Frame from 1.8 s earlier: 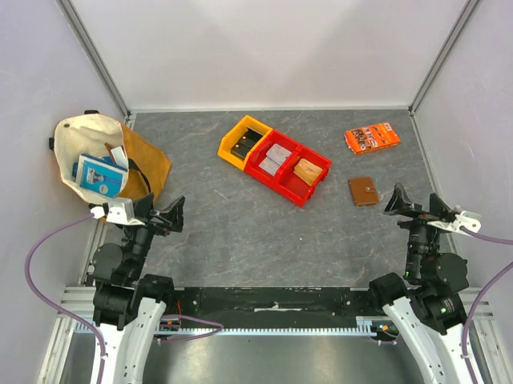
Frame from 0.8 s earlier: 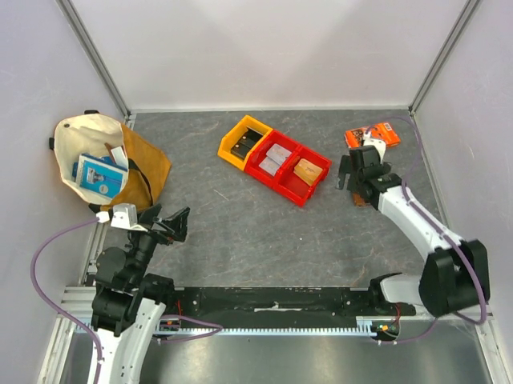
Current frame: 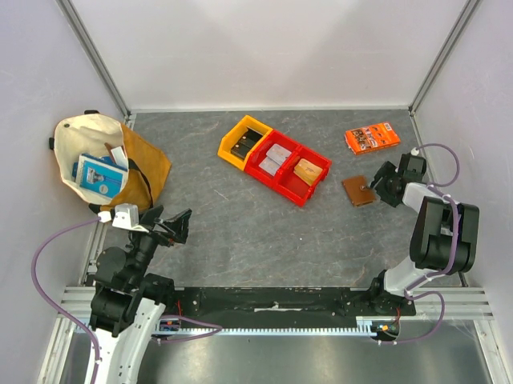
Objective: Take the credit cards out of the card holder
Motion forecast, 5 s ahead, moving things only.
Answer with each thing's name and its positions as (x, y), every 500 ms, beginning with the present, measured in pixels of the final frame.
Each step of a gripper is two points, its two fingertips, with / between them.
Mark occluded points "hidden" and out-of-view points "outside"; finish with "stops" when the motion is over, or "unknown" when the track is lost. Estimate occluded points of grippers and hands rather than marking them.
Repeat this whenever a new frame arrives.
brown leather card holder: (358, 190) (358, 190) (357, 191) (333, 215) (288, 238) (281, 239) (274, 240) (267, 239) stops
robot's left gripper: (163, 205)/(188, 208) (164, 205)/(188, 208) (164, 205)/(188, 208) (165, 204)/(189, 208) (192, 206)/(211, 206) (223, 231)/(240, 227) (231, 239)/(248, 234) (230, 243)/(248, 237) (240, 241)/(255, 237) (248, 241)/(260, 238) (255, 239)/(259, 238)
robot's right gripper: (367, 186)/(382, 197) (356, 181)/(375, 190) (359, 186)/(370, 190) (336, 209)/(346, 211) (291, 231)/(301, 232) (276, 229)/(294, 230) (273, 247)/(290, 245) (257, 241)/(278, 235) (265, 231)/(281, 226) (267, 233)/(278, 230) (269, 234)/(275, 232)

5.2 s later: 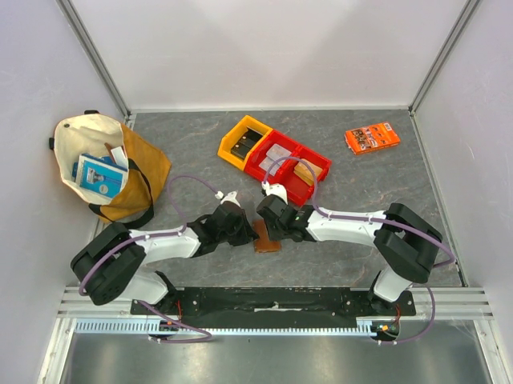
robot's left gripper: (257, 237)/(257, 237) (256, 236)/(256, 236) (253, 237)/(253, 237) (252, 238)/(252, 238) (252, 235)/(252, 235) (247, 239)/(247, 239) (248, 240)/(248, 240) (248, 239)/(248, 239) (244, 235)/(253, 234) (245, 233)/(270, 238) (247, 235)/(270, 244)
robot's right gripper: (270, 233)/(276, 231) (281, 230)/(284, 229) (282, 229)/(297, 226) (264, 235)/(276, 232) (269, 230)/(271, 230) (297, 227)/(301, 226) (261, 228)/(281, 223) (275, 230)/(281, 228) (286, 233)/(286, 233) (280, 234)/(280, 234) (280, 236)/(280, 236)

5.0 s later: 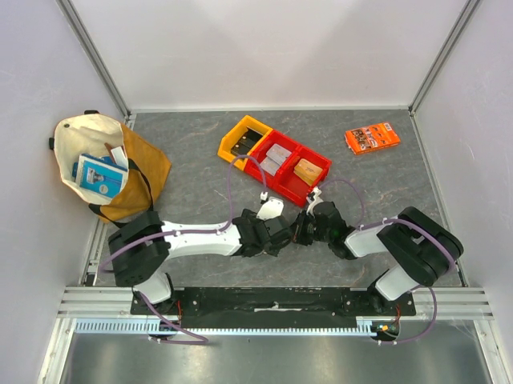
robot's left gripper: (247, 234)/(271, 243) (248, 235)/(267, 244) (240, 222)/(258, 228) (219, 225)/(229, 227) (224, 232)/(224, 232) (229, 233)/(229, 233) (229, 233)/(229, 233) (231, 235)/(231, 235) (236, 227)/(237, 227) (242, 232)/(242, 232) (242, 228)/(242, 228)
robot's right gripper: (280, 236)/(280, 236) (280, 236)/(280, 236) (282, 238)/(282, 238) (283, 238)/(283, 238) (284, 238)/(287, 238) (278, 215)/(279, 215) (271, 233)/(271, 233) (246, 235)/(246, 235) (246, 239)/(247, 238) (261, 219)/(267, 218) (256, 229)/(261, 227)

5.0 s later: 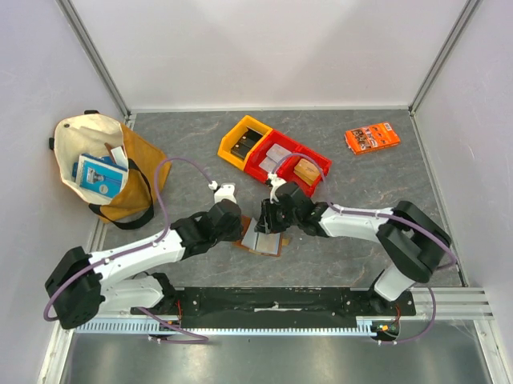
robot's left gripper: (241, 228)/(242, 228) (246, 232)/(246, 232) (243, 238)/(243, 238) (241, 241)/(241, 241) (241, 241)/(241, 241) (241, 241)/(241, 241) (242, 241)/(242, 241) (244, 241)/(244, 241) (241, 235)/(241, 235) (240, 232)/(240, 232) (245, 237)/(245, 237)
robot's right gripper: (256, 229)/(261, 227) (252, 231)/(253, 230) (260, 223)/(270, 220) (266, 227)/(278, 223) (266, 228)/(277, 223) (267, 229)/(275, 225) (265, 230)/(273, 227) (259, 229)/(270, 225) (244, 229)/(254, 225) (235, 233)/(246, 230) (245, 218)/(253, 216)

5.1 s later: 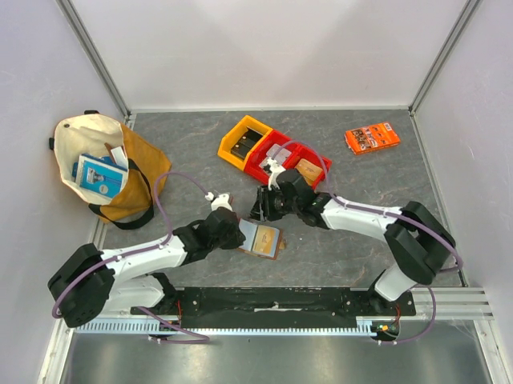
gold credit card: (265, 240) (264, 240) (263, 240) (260, 240) (258, 240) (256, 239) stops
robot's left gripper: (244, 237)/(244, 237) (246, 238)/(246, 238) (248, 239)/(251, 238) (249, 238)/(255, 237) (248, 238)/(253, 237) (248, 241)/(251, 240) stops
robot's right gripper: (249, 216)/(256, 215) (269, 234)/(271, 233) (272, 235)/(274, 234) (271, 237)/(271, 237) (268, 236)/(269, 235) (266, 232)/(266, 232) (265, 231)/(266, 231) (268, 231)/(270, 231) (260, 230)/(262, 229) (260, 236)/(263, 236) (260, 237)/(262, 236)

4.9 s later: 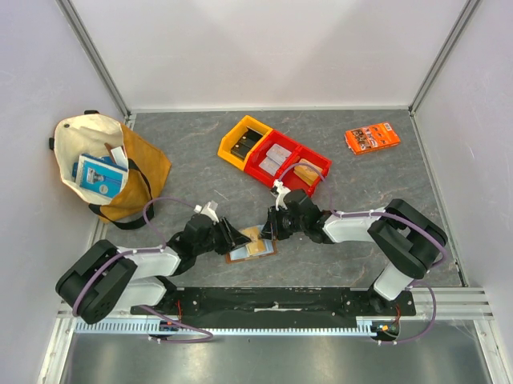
gold credit card: (253, 241) (250, 242) (239, 244) (238, 241) (249, 234) (257, 230) (257, 223) (297, 184) (306, 171) stops
robot's left gripper: (246, 242)/(250, 240) (245, 243)/(245, 243) (235, 245)/(235, 245) (232, 244)/(232, 244) (245, 233)/(245, 233) (254, 230)/(254, 230) (252, 220)/(253, 223) (234, 214)/(249, 219) (246, 220)/(256, 221) (246, 235)/(250, 235) (245, 240)/(247, 240)
robot's right gripper: (260, 236)/(262, 236) (259, 237)/(260, 236) (258, 236)/(260, 235) (263, 232)/(272, 228) (261, 228)/(269, 212) (259, 228)/(261, 210) (260, 222)/(260, 222) (298, 184)/(298, 184) (315, 166)/(315, 166) (307, 161)/(307, 161) (313, 159)/(320, 163)

